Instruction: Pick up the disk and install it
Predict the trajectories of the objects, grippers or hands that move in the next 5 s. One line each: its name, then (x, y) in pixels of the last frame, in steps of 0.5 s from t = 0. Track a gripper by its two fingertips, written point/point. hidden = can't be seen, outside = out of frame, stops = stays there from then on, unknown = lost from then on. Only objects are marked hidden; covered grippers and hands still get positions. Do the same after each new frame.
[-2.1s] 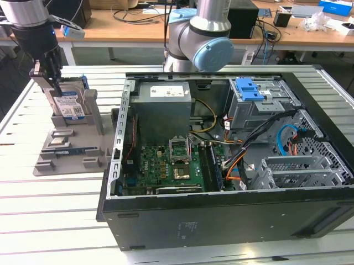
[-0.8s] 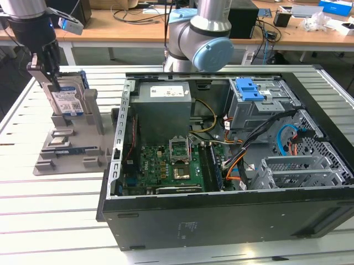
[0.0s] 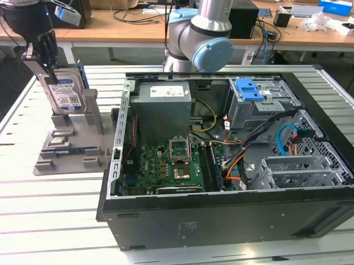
hard disk in blue caddy: (66, 89) (63, 81) (61, 74) (59, 70) (57, 66) (54, 59) (48, 43) (44, 32) (40, 22) (38, 14) (36, 11)
black robot gripper: (51, 84)/(54, 78) (47, 74)/(50, 69) (44, 67)/(47, 61) (43, 62)/(45, 57) (41, 58)/(43, 52) (37, 49)/(39, 44) (29, 32)/(32, 27) (23, 20)/(27, 14) (19, 10)/(23, 6) outside outside

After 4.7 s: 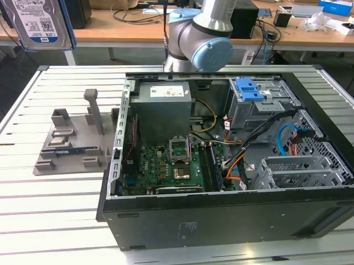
hard disk in blue caddy: (36, 11) (38, 11) (45, 11) (57, 11) (70, 11) (84, 11) (98, 11) (111, 11) (123, 11) (134, 11) (149, 11)

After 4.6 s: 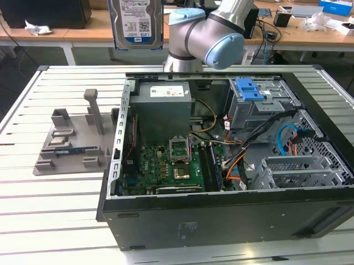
hard disk in blue caddy: (136, 11) (152, 11) (163, 11) (167, 12) (173, 14) (179, 17) (184, 19) (189, 20) (194, 22) (199, 23) (206, 25)
black robot gripper: outside outside outside outside outside outside outside (180, 7)/(180, 2) (185, 8)/(184, 3) (190, 9)/(190, 4) (197, 11)/(196, 6)

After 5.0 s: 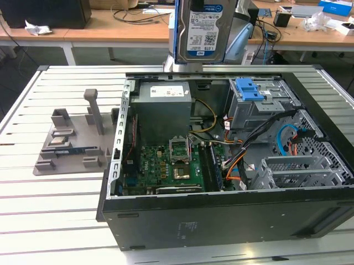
hard disk in blue caddy: (206, 25) (214, 28) (222, 30) (230, 33) (237, 35) (245, 38) (252, 40) (258, 42) (264, 45) (270, 48) (275, 52)
black robot gripper: (197, 11)/(196, 6) (205, 13)/(205, 8) (214, 16)/(213, 10) (223, 18)/(221, 12) (231, 21)/(230, 15) (239, 23)/(237, 17) (246, 25)/(244, 19) (252, 27)/(250, 21) (258, 29)/(256, 23) (265, 32)/(262, 26) (272, 36)/(268, 29)

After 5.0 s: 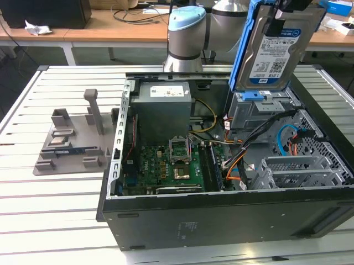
hard disk in blue caddy: (275, 52) (283, 62) (290, 71) (296, 80) (303, 91) (307, 98) (307, 97) (313, 97) (323, 98) (330, 104) (334, 108)
black robot gripper: (272, 36)/(268, 29) (281, 46)/(277, 39) (289, 56)/(285, 49) (297, 65)/(292, 58) (304, 76)/(300, 68) (310, 83)/(305, 75) (310, 83)/(305, 75) (317, 84)/(312, 75) (328, 86)/(322, 77) (336, 91)/(330, 83) (339, 97)/(333, 88)

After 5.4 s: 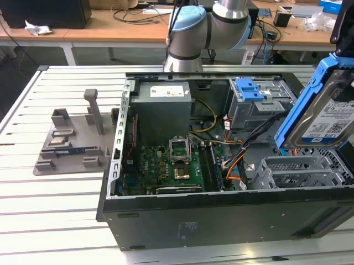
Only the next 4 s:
hard disk in blue caddy: (336, 112) (336, 117) (327, 123) (326, 125) (326, 125) (326, 125) (324, 129) (323, 132) (322, 136)
black robot gripper: (341, 101)/(335, 92) (341, 107)/(335, 98) (331, 114)/(326, 105) (330, 116)/(324, 107) (330, 116)/(324, 108) (330, 116)/(324, 108) (328, 120)/(323, 112) (327, 124)/(322, 115) (325, 128)/(320, 119)

